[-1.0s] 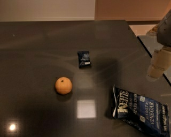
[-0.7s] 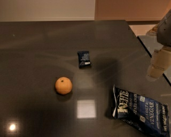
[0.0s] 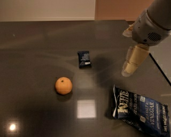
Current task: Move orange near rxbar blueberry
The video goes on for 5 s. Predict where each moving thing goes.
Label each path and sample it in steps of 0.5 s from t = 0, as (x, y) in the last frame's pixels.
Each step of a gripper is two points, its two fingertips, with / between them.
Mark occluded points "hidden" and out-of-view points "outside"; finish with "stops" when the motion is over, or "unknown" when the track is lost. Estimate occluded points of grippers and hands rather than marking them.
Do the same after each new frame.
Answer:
orange: (64, 86) (64, 86) (64, 86) (64, 86) (64, 86) (64, 85) (65, 85) (69, 81) (77, 70) (86, 65) (93, 62)
robot gripper: (125, 75)/(123, 34) (102, 78)/(101, 39) (86, 86)/(81, 47) (76, 98)/(67, 56) (70, 105)/(60, 64) (67, 106)/(57, 69) (66, 99)/(59, 74) (67, 91)/(64, 74) (75, 80)/(73, 63) (84, 74)/(83, 58) (90, 71)/(91, 55)

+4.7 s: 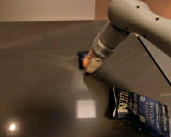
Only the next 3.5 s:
orange: (90, 63) (95, 61) (97, 60) (98, 60) (99, 60) stops
robot gripper: (87, 72)/(87, 56) (91, 70)/(92, 55) (94, 69)/(95, 54) (94, 69)/(96, 54) (95, 69)/(98, 54) (98, 70)/(99, 51) (100, 71)/(101, 47) (102, 72)/(103, 44)

